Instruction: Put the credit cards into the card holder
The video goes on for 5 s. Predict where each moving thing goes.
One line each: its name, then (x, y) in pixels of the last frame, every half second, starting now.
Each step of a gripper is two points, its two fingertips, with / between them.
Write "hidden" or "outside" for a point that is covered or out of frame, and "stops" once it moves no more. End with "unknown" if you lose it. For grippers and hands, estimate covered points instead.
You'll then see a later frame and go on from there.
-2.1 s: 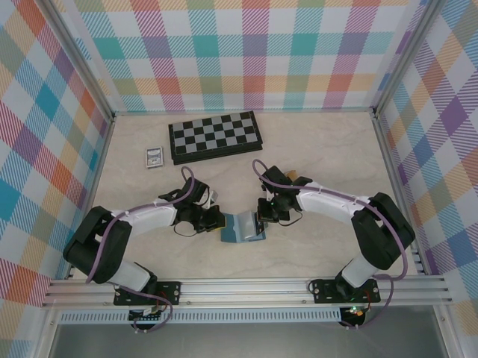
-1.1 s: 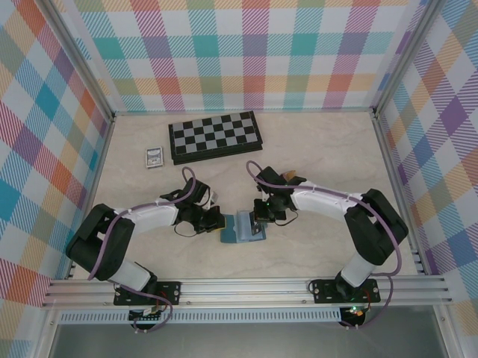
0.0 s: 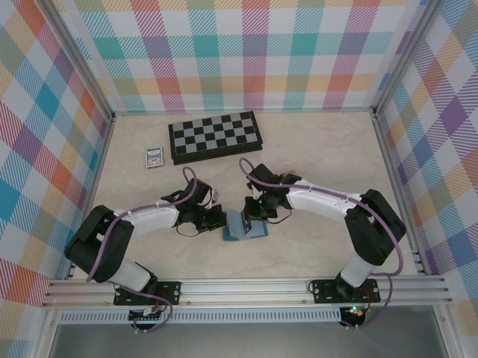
robot's left gripper: (226, 225)/(226, 225) (223, 224)/(226, 223) (212, 224)/(223, 220) (220, 225)/(222, 225) (227, 223)/(227, 223) stops

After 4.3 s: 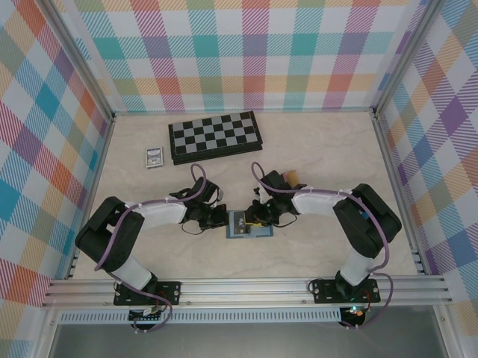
robot's left gripper: (228, 223)/(228, 223) (228, 224)/(228, 224) (228, 224)/(228, 224) (228, 224)/(228, 224) (225, 224)/(226, 224) (216, 219)/(225, 217) (239, 195)/(251, 191) (261, 192)/(272, 188) (264, 193)/(271, 190) stops
robot's right gripper: (246, 222)/(250, 223) (247, 223)/(249, 223) (243, 223)/(246, 224) (258, 223)/(262, 224) (260, 218)/(268, 218) (277, 188)/(287, 187) (287, 184)/(293, 184) stops

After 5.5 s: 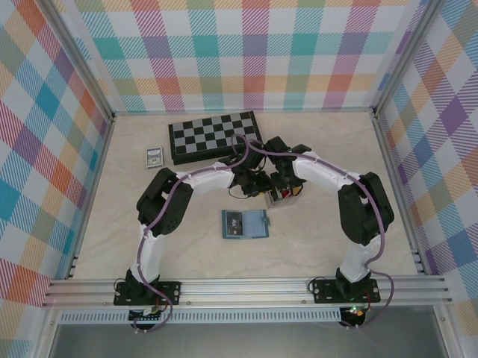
red credit card: (284, 188) (284, 187) (284, 187) (284, 187) (283, 186) (282, 176) (277, 163) (270, 158) (271, 156) (270, 154) (268, 158)
red credit card: (285, 188) (285, 187) (285, 187) (284, 187) (284, 186) (283, 176) (277, 163) (270, 158) (271, 156) (271, 154) (275, 157)
robot's left gripper: (266, 192)/(270, 190) (266, 192)/(270, 190) (266, 192)/(270, 190) (266, 192)/(270, 190) (266, 192)/(270, 191) (260, 188)/(272, 183) (260, 168)/(269, 155) (270, 158)/(272, 153) (270, 152)/(270, 152) stops
robot's right gripper: (285, 186)/(292, 183) (286, 184)/(291, 182) (286, 184)/(290, 182) (288, 181)/(290, 181) (287, 178)/(287, 178) (289, 173)/(289, 173) (282, 162)/(282, 162) (277, 158)/(277, 158) (273, 156)/(277, 160) (272, 157)/(274, 159) (276, 156)/(278, 159)

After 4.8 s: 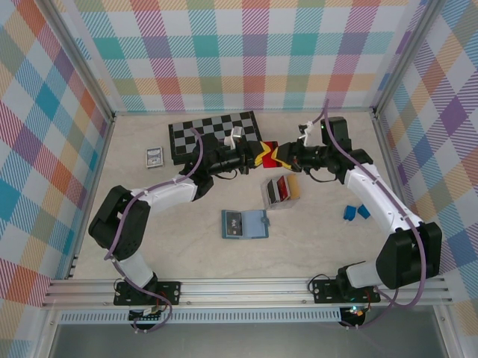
red credit card: (270, 154) (264, 162) (257, 170) (245, 190) (244, 194) (240, 206) (239, 215) (238, 223) (243, 223) stops
red credit card: (272, 154) (279, 160) (285, 165) (284, 180) (283, 188) (283, 189) hidden hidden hidden hidden hidden
robot's left gripper: (270, 151)/(270, 149) (269, 152)/(269, 149) (257, 164)/(257, 164) (242, 188)/(242, 188) (241, 189)/(241, 189) (239, 202)/(239, 202) (240, 219)/(240, 219) (240, 219)/(240, 219) (244, 218)/(244, 218) (248, 220)/(248, 220) (241, 222)/(243, 222)
robot's right gripper: (273, 156)/(276, 159) (279, 156)/(281, 158) (289, 161)/(290, 162) (285, 180)/(286, 180) (282, 187)/(286, 187) (276, 187)/(286, 187) (259, 217)/(277, 218) (257, 225)/(273, 226) (260, 224)/(269, 225) stops

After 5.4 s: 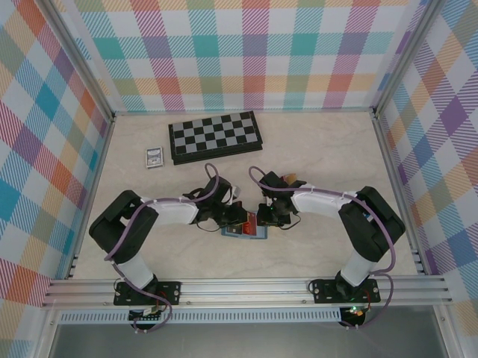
robot's left gripper: (247, 221)/(247, 221) (245, 222)/(250, 221) (246, 223)/(247, 222) (247, 222)/(251, 221) (248, 221)/(254, 220) (246, 219)/(254, 217) (240, 214)/(251, 211) (259, 191)/(270, 187) (263, 193)/(272, 190) stops
robot's right gripper: (261, 224)/(268, 224) (261, 223)/(268, 224) (261, 223)/(268, 224) (262, 224)/(268, 224) (263, 224)/(269, 224) (263, 221)/(271, 221) (278, 201)/(291, 202) (297, 182)/(310, 183) stops

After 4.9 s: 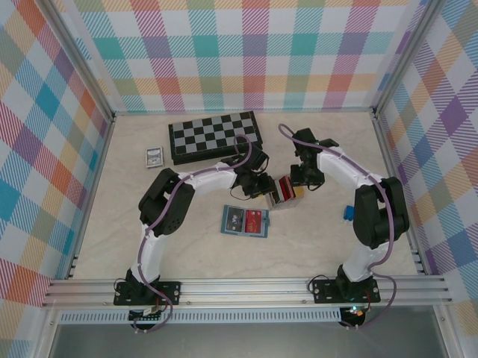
robot's left gripper: (265, 194)/(272, 192) (265, 194)/(272, 192) (265, 194)/(272, 192) (265, 194)/(272, 192) (265, 194)/(273, 192) (266, 194)/(273, 192) (266, 194)/(273, 192) (266, 195)/(273, 192) (266, 195)/(273, 192) (261, 197)/(271, 194) (253, 191)/(265, 187)
robot's right gripper: (298, 183)/(308, 183) (298, 183)/(305, 182) (295, 183)/(305, 182) (296, 184)/(306, 183) (297, 183)/(306, 182) (299, 182)/(304, 181) (300, 181)/(304, 181) (301, 180)/(304, 179) (299, 177)/(300, 177) (295, 173)/(295, 173) (293, 177)/(293, 177)

